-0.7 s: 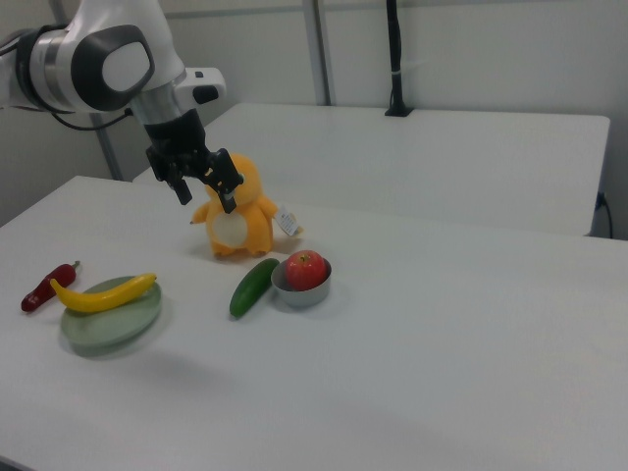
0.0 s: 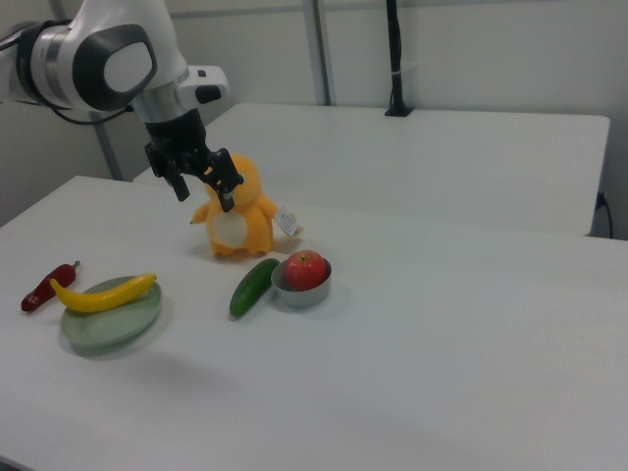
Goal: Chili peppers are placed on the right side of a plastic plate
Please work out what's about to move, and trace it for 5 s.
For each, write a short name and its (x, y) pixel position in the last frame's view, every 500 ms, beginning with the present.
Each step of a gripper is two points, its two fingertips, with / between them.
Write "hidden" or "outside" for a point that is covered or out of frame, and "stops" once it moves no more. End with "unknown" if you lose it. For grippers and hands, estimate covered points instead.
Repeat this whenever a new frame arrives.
gripper: (229, 208)/(188, 199) (227, 208)/(186, 199) (228, 212)/(188, 204) (208, 209)/(167, 201) (157, 224)/(116, 219) (84, 227)/(47, 216) (36, 260)/(6, 246) (55, 286)/(28, 273) (60, 290)/(33, 278) (61, 294)/(44, 287) (59, 294)/(47, 289)

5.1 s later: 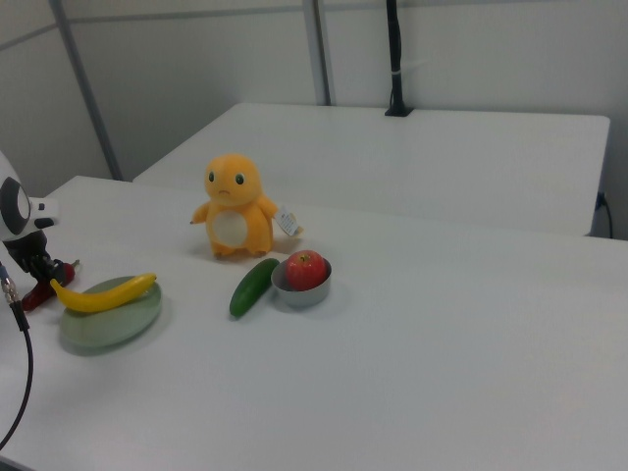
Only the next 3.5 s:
red chili pepper: (49, 286) (82, 282) (115, 278) (148, 274) (153, 301) (164, 316) (169, 323) (169, 323)
gripper: (59, 293)/(48, 288) (55, 224)/(43, 218) (114, 245)/(103, 243) (161, 278)/(149, 276) (166, 306)/(154, 303) (173, 316)/(147, 311) (175, 314)/(146, 308) (191, 257)/(160, 252)

